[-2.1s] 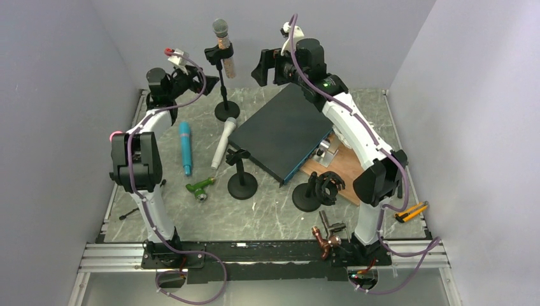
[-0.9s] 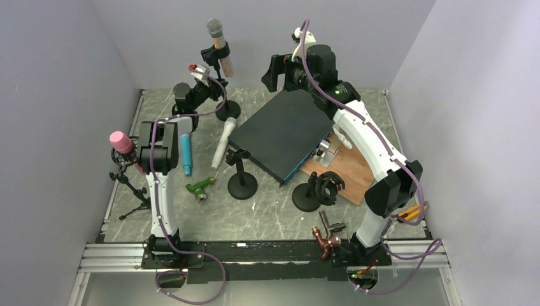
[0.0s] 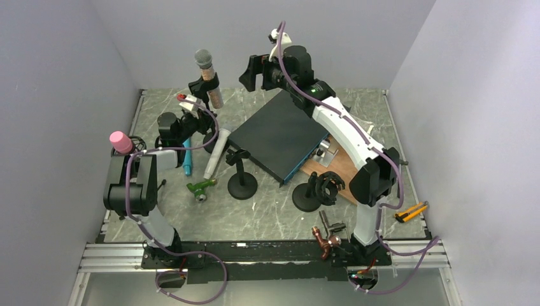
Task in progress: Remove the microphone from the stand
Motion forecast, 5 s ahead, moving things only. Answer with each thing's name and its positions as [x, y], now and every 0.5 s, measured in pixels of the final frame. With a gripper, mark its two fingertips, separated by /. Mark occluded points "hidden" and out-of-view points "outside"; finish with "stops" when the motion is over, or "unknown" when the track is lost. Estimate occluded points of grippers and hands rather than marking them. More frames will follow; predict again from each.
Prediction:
glittery microphone with silver head: [209, 79] [207, 83] [205, 85] [207, 88] [208, 87] [209, 87] [210, 84] [210, 79] [213, 73] [220, 70] [217, 71]
black round-base microphone stand: [208, 116] [208, 123] [208, 125] [208, 127] [208, 126] [208, 126] [209, 125] [209, 124] [211, 119] stops
white microphone: [217, 154] [223, 157] [227, 149] [228, 150] [230, 150] [231, 150] [232, 150] [233, 150] [231, 148] [220, 146] [219, 145]
robot's left gripper: [215, 113]/[216, 114] [214, 119]/[217, 121] [210, 122]/[218, 126] [204, 127]/[218, 131] [198, 132]/[217, 137] [182, 96]/[205, 104] [190, 92]/[209, 101] [197, 93]/[204, 97] [199, 89]/[208, 94] [206, 84]/[214, 90] [204, 86]/[212, 92]
robot's right gripper: [241, 79]/[263, 74] [215, 71]/[235, 64] [200, 82]/[219, 70] [194, 78]/[213, 64] [193, 80]/[203, 72] [195, 79]/[204, 72] [195, 79]/[204, 72] [198, 77]/[206, 71] [205, 57]/[215, 52] stops

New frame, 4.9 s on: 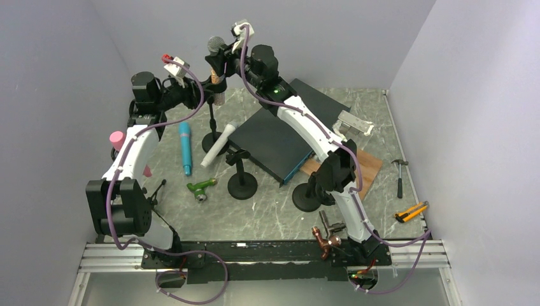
glittery microphone with silver head: [218, 71] [216, 72] [224, 66] [226, 63] [226, 64] [227, 56] [235, 43] [255, 69] [277, 108] [286, 131] [279, 152]
black round-base microphone stand: [213, 117] [213, 117] [218, 112] [220, 110] [220, 110] [222, 109] [223, 108] [220, 107] [217, 106] stops
white microphone: [219, 145] [221, 146] [224, 138] [228, 133] [230, 132] stops
robot's left gripper: [204, 85]/[212, 92] [203, 87]/[211, 93] [198, 91]/[210, 100] [203, 84]/[215, 92] [208, 81]/[220, 90] [214, 79]/[220, 84] [213, 81]/[220, 87] [206, 81]/[215, 88] [201, 81]/[211, 86] [194, 80]/[205, 84] [188, 84]/[209, 91]
robot's right gripper: [209, 56]/[218, 51] [207, 57]/[216, 52] [216, 50]/[226, 46] [216, 50]/[226, 46] [215, 51]/[225, 46] [217, 45]/[226, 41] [229, 26]/[240, 23] outside [275, 82]/[286, 78] [277, 111]/[287, 109] [269, 134]/[278, 132]

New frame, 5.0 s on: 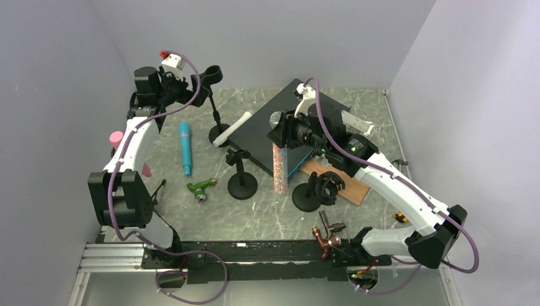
glittery microphone with silver head: [279, 152] [278, 157] [273, 161] [274, 160] [276, 159] [275, 161] [277, 171] [281, 190] [287, 208] [281, 212] [279, 213]
black round-base microphone stand: [215, 106] [216, 107] [216, 107] [216, 107] [216, 107] [216, 107] [217, 116] stops
robot's left gripper: [189, 84]/[209, 91] [194, 80]/[212, 88] [182, 77]/[203, 79] [182, 72]/[197, 61] [192, 85]/[201, 71] [200, 86]/[208, 79] [199, 104]/[211, 98] [195, 89]/[214, 82] [212, 88]/[231, 84] [163, 122]/[189, 124] [117, 158]/[151, 148]
robot's right gripper: [269, 134]/[278, 132] [269, 139]/[278, 137] [263, 143]/[272, 141] [263, 143]/[272, 140] [265, 141]/[274, 138] [264, 143]/[273, 140] [265, 156]/[273, 153] [266, 178]/[274, 173] [271, 197]/[278, 191] [262, 200]/[276, 191] [263, 188]/[280, 176]

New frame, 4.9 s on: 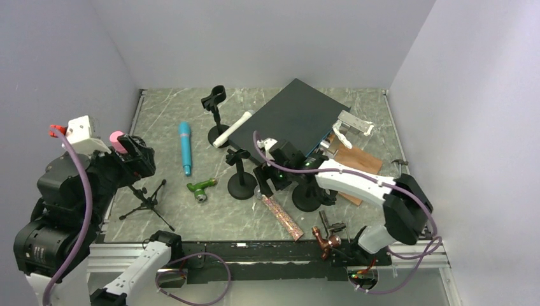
pink microphone: [131, 154] [131, 154] [131, 154] [131, 154] [131, 154] [131, 154] [131, 154] [116, 138] [111, 123] [146, 123] [202, 179]
black tripod stand with shock mount: [138, 183] [138, 183] [138, 183] [138, 183] [138, 183] [138, 183] [138, 183] [138, 177] [140, 172] stops
robot's left gripper: [120, 157]/[152, 148] [108, 160]/[141, 145] [110, 149]/[136, 135] [115, 153]/[134, 140] [114, 128]/[114, 128] [89, 127]/[118, 111] [109, 154]/[136, 137] [115, 148]/[128, 140] [81, 117]/[98, 107] [98, 106]/[115, 98] [183, 176]/[192, 169]
robot's right gripper: [262, 191]/[279, 179] [272, 183]/[290, 170] [276, 180]/[295, 163] [281, 175]/[300, 157] [281, 173]/[301, 155] [279, 172]/[299, 154] [281, 170]/[301, 152] [282, 168]/[303, 151] [279, 168]/[300, 150] [280, 166]/[301, 148] [285, 163]/[307, 148]

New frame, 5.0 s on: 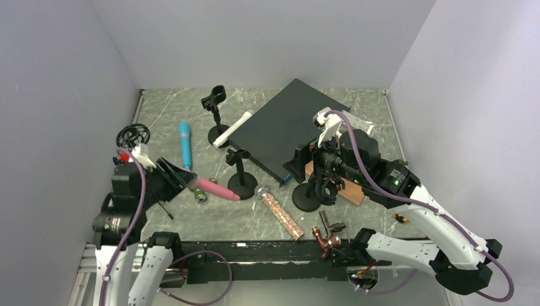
pink microphone: [208, 187] [231, 210] [237, 210] stops
black tripod stand with shock mount: [140, 172] [140, 172] [140, 172] [140, 172] [140, 172] [140, 172] [140, 172] [140, 172] [140, 171] [148, 168] [165, 166]
robot's left gripper: [187, 181]/[195, 173] [213, 198]/[220, 191] [218, 196]/[230, 185] [210, 181]/[228, 169] [150, 139]/[177, 128] [125, 162]/[151, 142] [118, 163]/[145, 143] [117, 168]/[146, 155] [123, 172]/[145, 160] [135, 162]/[140, 160] [152, 158]/[157, 155]
robot's right gripper: [284, 163]/[307, 149] [284, 163]/[306, 150] [286, 163]/[309, 151] [286, 164]/[309, 153] [282, 165]/[305, 153] [282, 168]/[304, 154] [282, 169]/[303, 153] [283, 171]/[303, 154] [282, 171]/[302, 154] [266, 161]/[285, 145] [220, 145]/[237, 134]

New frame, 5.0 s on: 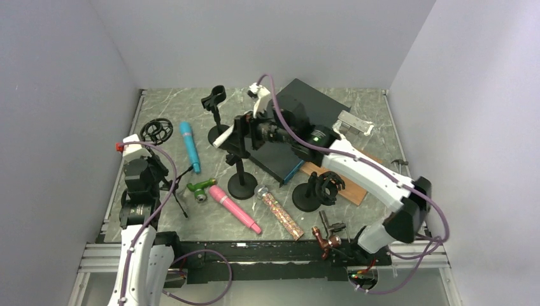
black tripod stand with shock mount: [164, 167] [188, 146] [199, 138] [202, 139] [205, 140] [201, 144] [192, 143] [178, 146] [164, 149] stops
blue microphone: [191, 147] [201, 144] stops
robot's left gripper: [151, 158]/[156, 156] [173, 140]/[178, 138] [189, 123]/[194, 121] [192, 129]/[197, 127] [193, 131]/[198, 129] [194, 132]/[199, 130] [186, 129]/[191, 127] [160, 133]/[166, 131] [149, 137]/[154, 135] [144, 151]/[160, 144] [137, 145]/[154, 135]
robot's right gripper: [222, 145]/[238, 134] [198, 150]/[213, 144] [198, 147]/[208, 146] [198, 146]/[205, 144] [202, 146]/[203, 145] [200, 149]/[201, 146] [190, 150]/[190, 140] [195, 120]/[215, 89] [243, 137]/[265, 111] [255, 142]/[277, 117] [249, 149]/[269, 124]

